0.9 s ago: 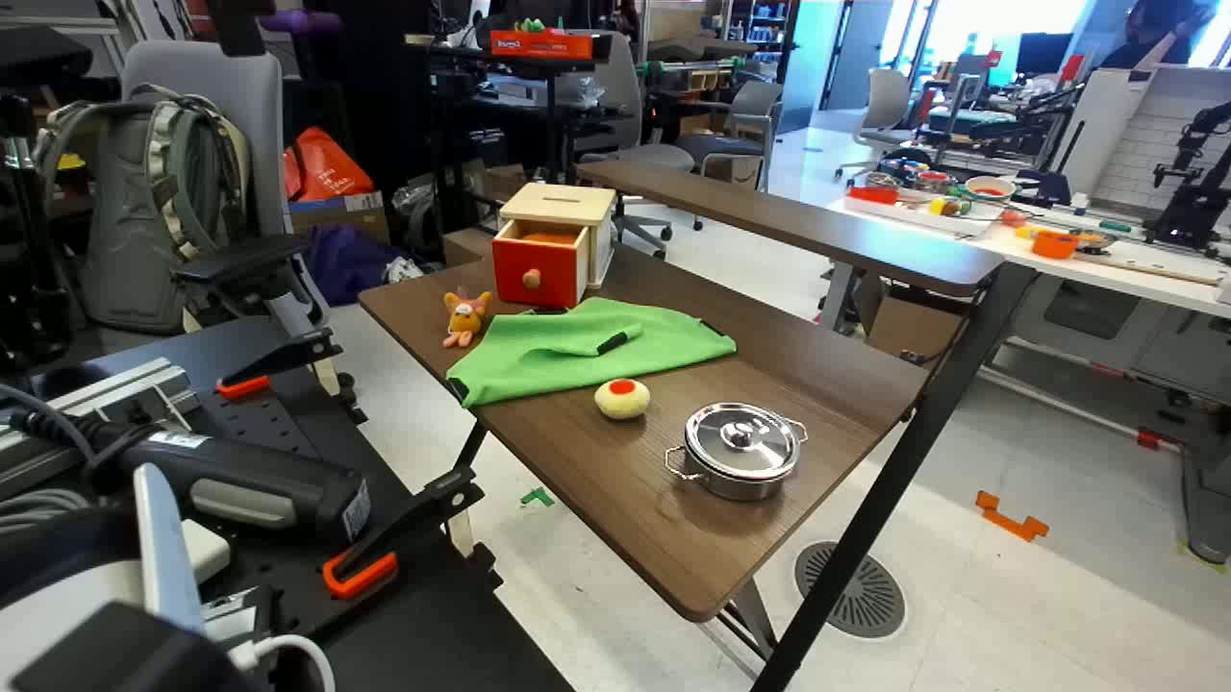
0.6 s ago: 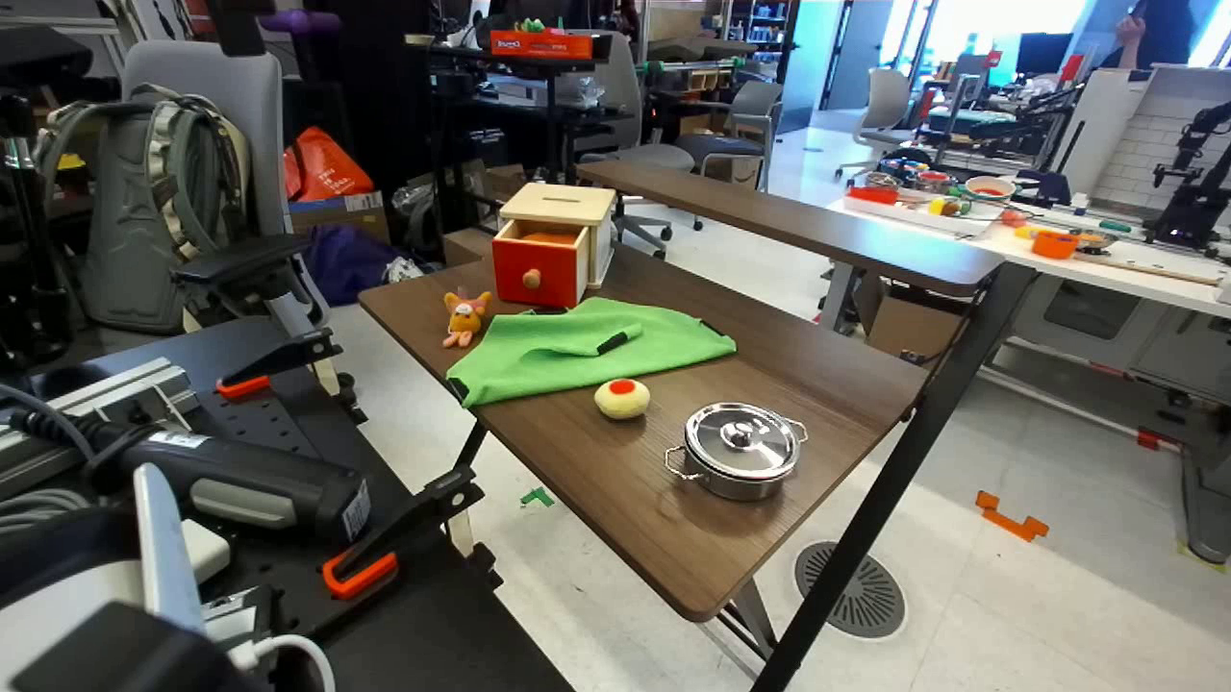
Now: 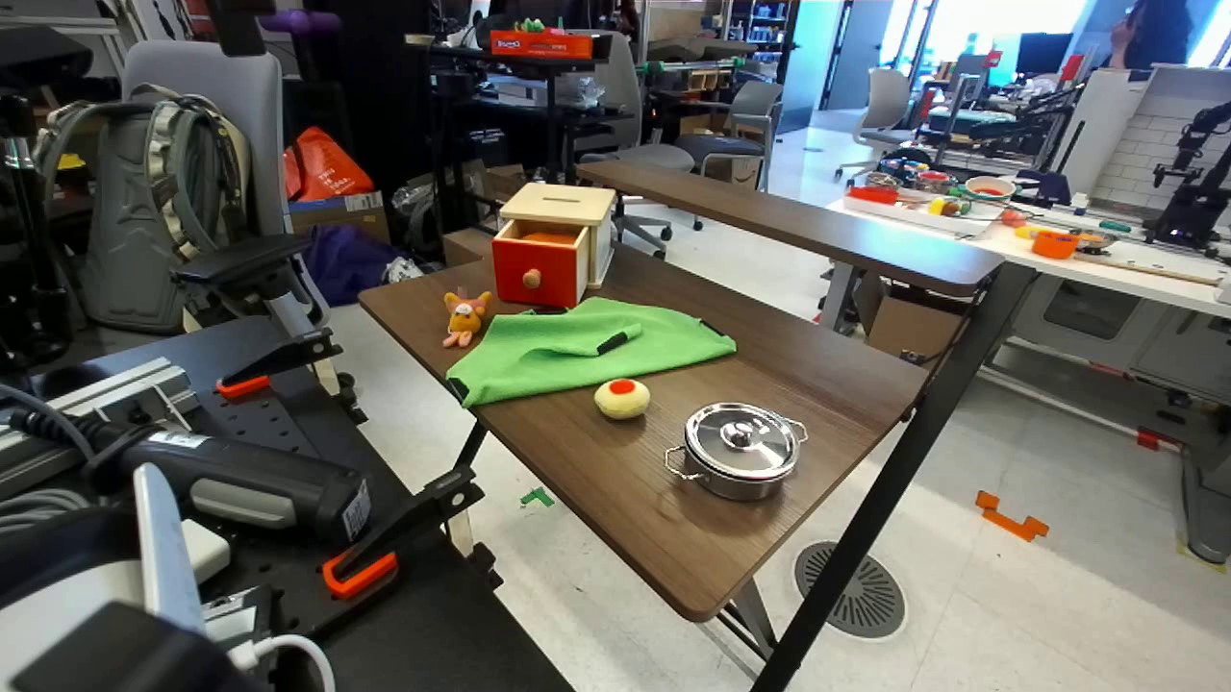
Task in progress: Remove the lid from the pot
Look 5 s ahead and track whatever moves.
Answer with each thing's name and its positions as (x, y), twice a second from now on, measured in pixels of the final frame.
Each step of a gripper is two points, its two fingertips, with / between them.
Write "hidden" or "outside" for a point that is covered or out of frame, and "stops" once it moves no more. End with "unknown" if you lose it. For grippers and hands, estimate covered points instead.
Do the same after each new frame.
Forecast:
steel pot lid: (741, 440) (741, 440) (741, 440) (741, 440) (741, 440) (741, 440) (741, 440) (743, 441) (755, 443) (770, 417) (785, 354)
gripper: (253, 8)/(249, 49) outside/(340, 10) (554, 89)/(510, 84) (659, 273)/(613, 240) (711, 341)/(670, 298) (754, 413)/(711, 363) (752, 450)/(710, 396) (749, 456)/(723, 423) (754, 447)/(745, 435) (762, 432)/(752, 420) (790, 351)/(779, 341)

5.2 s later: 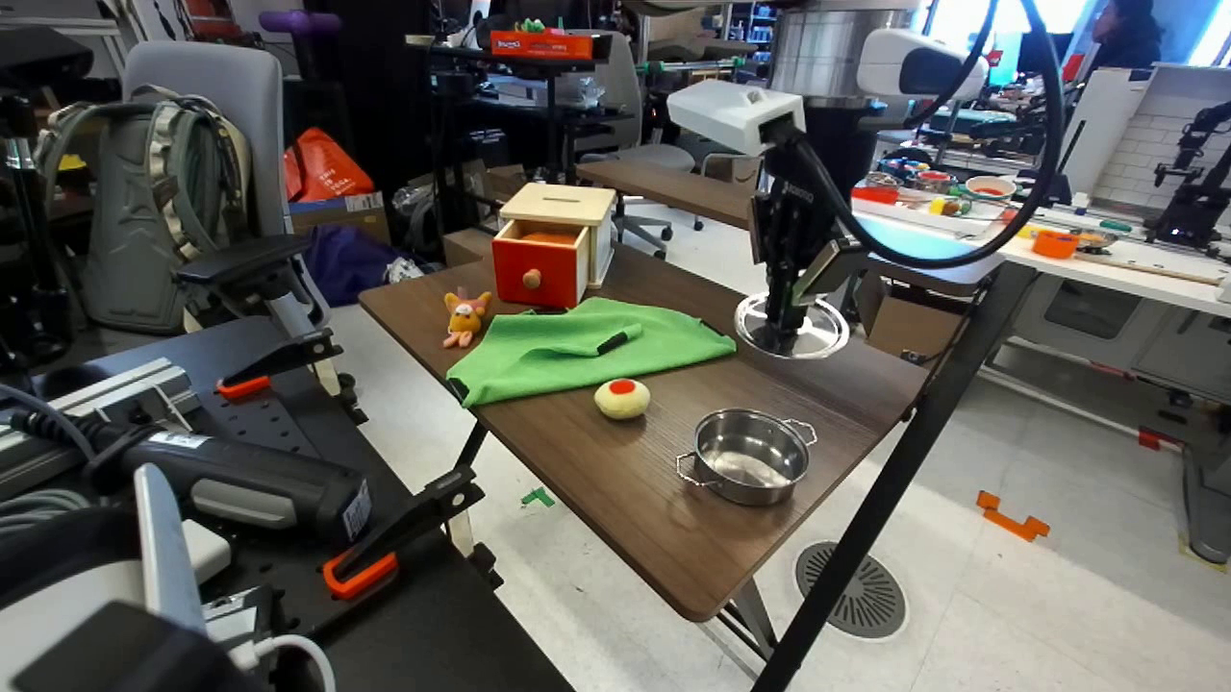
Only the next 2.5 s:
steel pot lid: (791, 325) (772, 322) (761, 365) (761, 380) stops
gripper: (790, 329)/(779, 320) (774, 324)/(764, 316) (761, 369)/(753, 361) (762, 383)/(754, 374) (775, 394)/(754, 372) (797, 350)/(759, 315)

